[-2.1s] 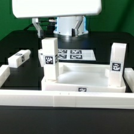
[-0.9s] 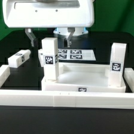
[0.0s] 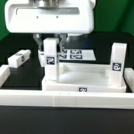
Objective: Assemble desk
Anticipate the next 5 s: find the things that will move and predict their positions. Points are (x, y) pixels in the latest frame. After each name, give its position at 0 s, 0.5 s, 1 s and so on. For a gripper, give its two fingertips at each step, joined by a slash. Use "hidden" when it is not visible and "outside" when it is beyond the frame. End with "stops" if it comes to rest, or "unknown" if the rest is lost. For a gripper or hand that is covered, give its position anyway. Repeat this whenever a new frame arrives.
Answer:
white desk leg: (52, 60) (53, 60) (55, 61) (56, 61) (56, 61) (56, 61) (56, 61) (57, 61) (57, 61) (58, 62) (60, 62)
white desk top: (85, 77) (86, 77) (89, 78) (89, 78) (89, 78) (89, 78) (89, 78) (89, 78) (89, 78) (91, 78) (92, 78)
white desk leg: (118, 65) (119, 65) (123, 67) (123, 67) (123, 67) (123, 67) (123, 67) (123, 67) (124, 67) (125, 66) (126, 65)
gripper: (45, 51)/(57, 51) (47, 50)/(56, 52) (51, 50)/(56, 52) (50, 49)/(60, 54) (45, 50)/(64, 53) (45, 51)/(71, 52) (43, 53)/(70, 52) (48, 53)/(64, 52) (50, 53)/(62, 53) (52, 53)/(62, 54) (56, 53)/(64, 55)

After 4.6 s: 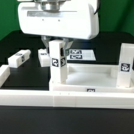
white desk leg: (58, 62) (60, 62) (61, 63) stops
gripper: (53, 53)/(62, 54) (56, 53)/(64, 55) (50, 53)/(74, 55) (49, 54)/(75, 53) (50, 55)/(75, 52) (53, 55)/(68, 52) (56, 54)/(66, 53) (54, 54)/(66, 54) (55, 54)/(66, 55) (52, 53)/(71, 56) (51, 55)/(77, 55)

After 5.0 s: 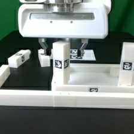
gripper: (51, 55)/(77, 55) (50, 56)/(75, 54) (51, 57)/(71, 53) (54, 57)/(65, 53) (55, 56)/(65, 54) (55, 55)/(67, 55) (56, 55)/(68, 56) (54, 54)/(71, 57) (49, 55)/(76, 56) (49, 56)/(74, 54) (50, 57)/(71, 53)

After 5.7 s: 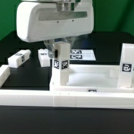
white desk leg: (61, 64) (61, 64) (61, 64) (57, 64) (56, 64) stops
white desk leg: (127, 66) (127, 67) (127, 67) (125, 68) (123, 68) stops
gripper: (55, 56)/(64, 54) (54, 56)/(65, 55) (54, 55)/(66, 55) (53, 55)/(64, 56) (51, 54)/(62, 56) (49, 47)/(71, 49) (61, 38)/(83, 40) (58, 39)/(79, 41) (68, 42)/(79, 45) (76, 43)/(79, 48) (82, 48)/(81, 56)

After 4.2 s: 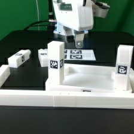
white desk leg: (56, 63) (56, 63) (56, 63) (56, 63) (56, 63) (57, 64) (58, 66) (57, 67) (58, 67) (64, 67) (74, 66)
white desk top: (89, 80) (89, 80) (89, 80) (89, 80) (89, 80) (90, 80) (91, 80) (89, 78) (89, 78) (87, 77) (84, 75)
white desk leg: (123, 68) (123, 68) (123, 68) (123, 68) (123, 68) (125, 68) (127, 68) (126, 68) (126, 67) (123, 61) (119, 54)
gripper: (70, 42)/(78, 46) (82, 45)/(81, 51) (82, 48)/(81, 56) (85, 59)/(84, 68) (85, 64)/(85, 74) (84, 67)/(84, 70) (84, 68)/(84, 69) (80, 64)/(80, 65) (80, 64)/(80, 65) (74, 65)/(74, 66) (65, 66)/(66, 66)

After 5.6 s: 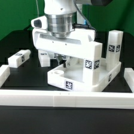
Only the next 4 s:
white desk leg: (92, 64) (103, 60) (109, 56) (115, 54) (120, 57) (117, 54) (113, 51) (104, 49) (108, 49)
white desk top: (84, 74) (85, 72) (87, 69) (89, 69) (92, 73) (88, 72) (82, 72) (73, 71) (78, 73)
white desk leg: (114, 49) (106, 45) (97, 42) (91, 41) (94, 43) (84, 42) (66, 43) (55, 44) (58, 46)
white desk leg: (44, 58) (44, 58) (44, 58) (44, 58) (44, 58) (44, 58) (43, 58) (41, 58) (41, 58)
gripper: (63, 66)/(65, 66) (63, 66)/(65, 66) (61, 66)/(63, 66) (64, 68)/(66, 68) (68, 73)/(70, 73) (66, 73)/(68, 72) (69, 77)/(70, 76) (69, 78)/(70, 77) (82, 81)/(82, 80)

